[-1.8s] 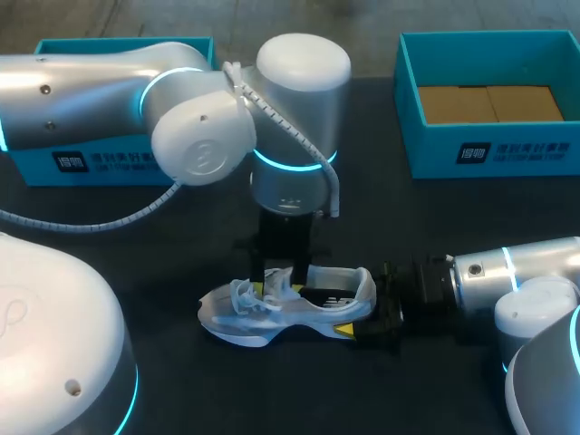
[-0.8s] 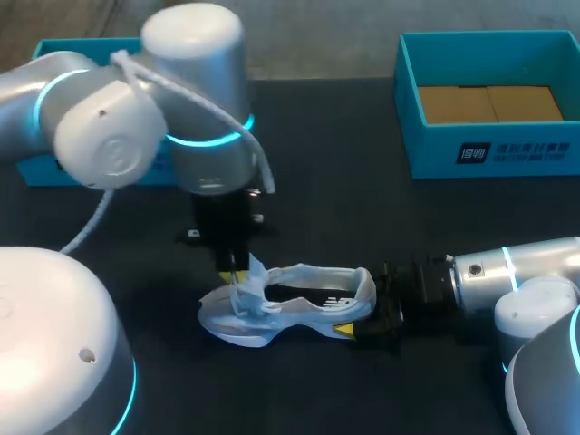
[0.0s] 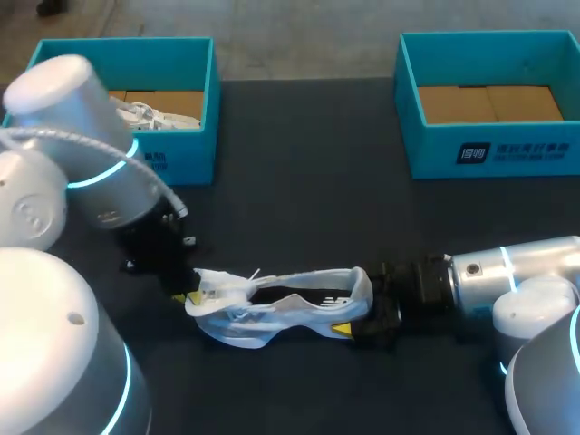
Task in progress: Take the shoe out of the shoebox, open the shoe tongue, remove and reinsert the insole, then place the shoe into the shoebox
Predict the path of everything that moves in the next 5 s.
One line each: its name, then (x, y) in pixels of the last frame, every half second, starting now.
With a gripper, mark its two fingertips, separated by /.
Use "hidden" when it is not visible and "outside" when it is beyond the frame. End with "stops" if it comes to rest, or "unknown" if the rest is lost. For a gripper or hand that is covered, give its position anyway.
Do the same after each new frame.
robot's left gripper: (194, 301)/(196, 301) (186, 289)/(202, 284) (180, 257)/(203, 266) (201, 265)/(203, 271) (208, 270)/(208, 270) (252, 252)/(252, 253) (305, 257)/(305, 258) (321, 277)/(321, 277) (314, 285)/(314, 285) (300, 303)/(300, 303) (296, 313)/(296, 313)

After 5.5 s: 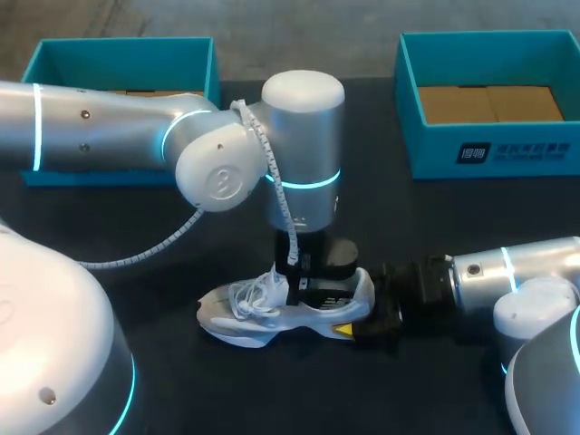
robot's left gripper: (297, 317)/(297, 318) (301, 302)/(299, 313) (302, 297)/(298, 313) (303, 286)/(300, 302) (302, 288)/(302, 289) (295, 287)/(295, 288) (294, 284)/(293, 285) (309, 292)/(309, 292) (309, 309)/(309, 309) (295, 322)/(295, 323) (298, 322)/(298, 323)

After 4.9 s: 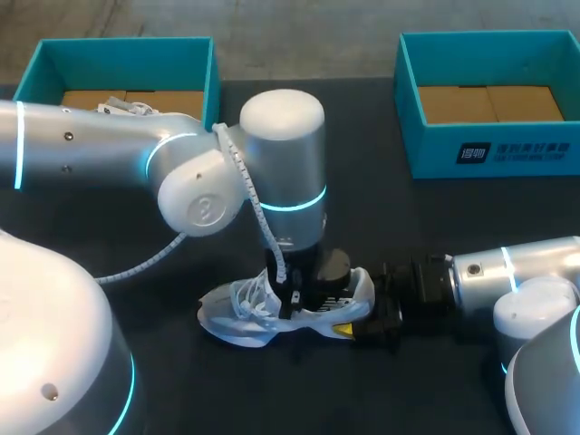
robot's left gripper: (296, 323)/(296, 324) (304, 310)/(302, 322) (305, 303)/(303, 314) (303, 291)/(302, 298) (305, 291)/(304, 294) (301, 286)/(300, 289) (300, 285)/(299, 288) (298, 280)/(295, 287) (307, 276)/(301, 294) (314, 283)/(309, 302) (313, 294)/(309, 311)

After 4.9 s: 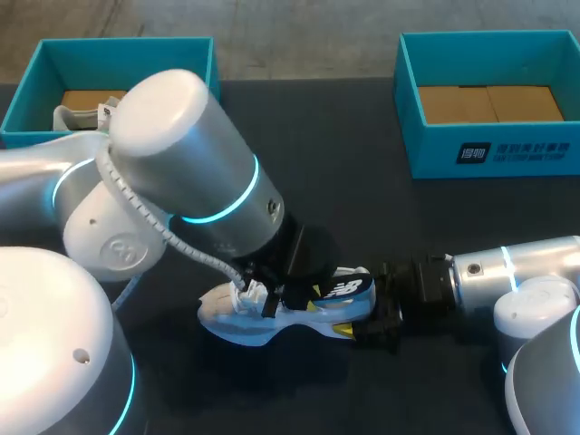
robot's left gripper: (313, 297)/(311, 307) (310, 299)/(308, 307) (316, 298)/(312, 318) (322, 297)/(319, 320) (326, 297)/(324, 319) (337, 296)/(336, 308) (344, 291)/(344, 292) (344, 275)/(344, 284) (338, 274)/(339, 295) (340, 281)/(340, 301) (345, 278)/(346, 297)

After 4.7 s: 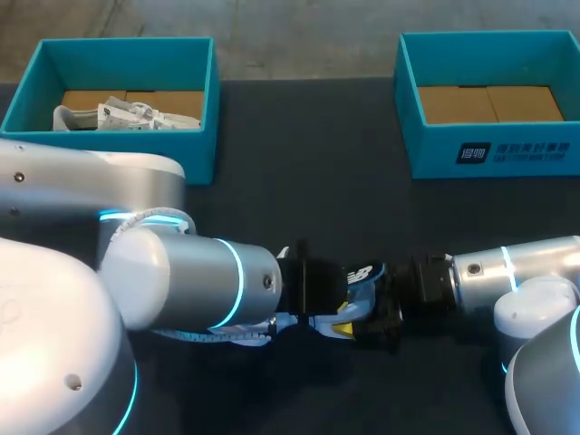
blue and black insole: (303, 292) (303, 290) (304, 288) (308, 287) (312, 285) (322, 279) (324, 270) (331, 255) (339, 239) (329, 224) (312, 211)
robot's left gripper: (341, 279)/(342, 300) (347, 277)/(348, 292) (345, 273)/(346, 282) (345, 280)/(345, 282) (349, 272)/(350, 275) (358, 263)/(358, 266) (357, 255)/(357, 257) (365, 237)/(366, 239) (373, 215)/(373, 218) (370, 204)/(370, 207) (340, 186)/(340, 188)

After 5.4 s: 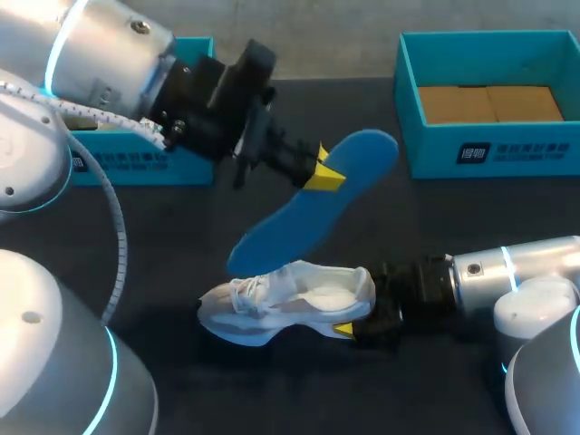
blue and black insole: (312, 205) (317, 163) (315, 165) (298, 163) (270, 161) (243, 180) (238, 183) stops
robot's left gripper: (341, 178)/(341, 180) (338, 124)/(337, 126) (332, 121)/(332, 122) (313, 104)/(312, 104) (279, 112)/(278, 113) (251, 130)/(250, 131) (247, 132)/(246, 132) stops
robot's right gripper: (332, 327)/(331, 289) (332, 327)/(331, 289) (332, 327)/(331, 289) (332, 327)/(331, 289) (332, 327)/(331, 289) (332, 327)/(331, 289) (332, 327)/(331, 289) (337, 329)/(337, 286) (354, 332)/(355, 287) (376, 312)/(375, 269) (367, 301)/(367, 260)

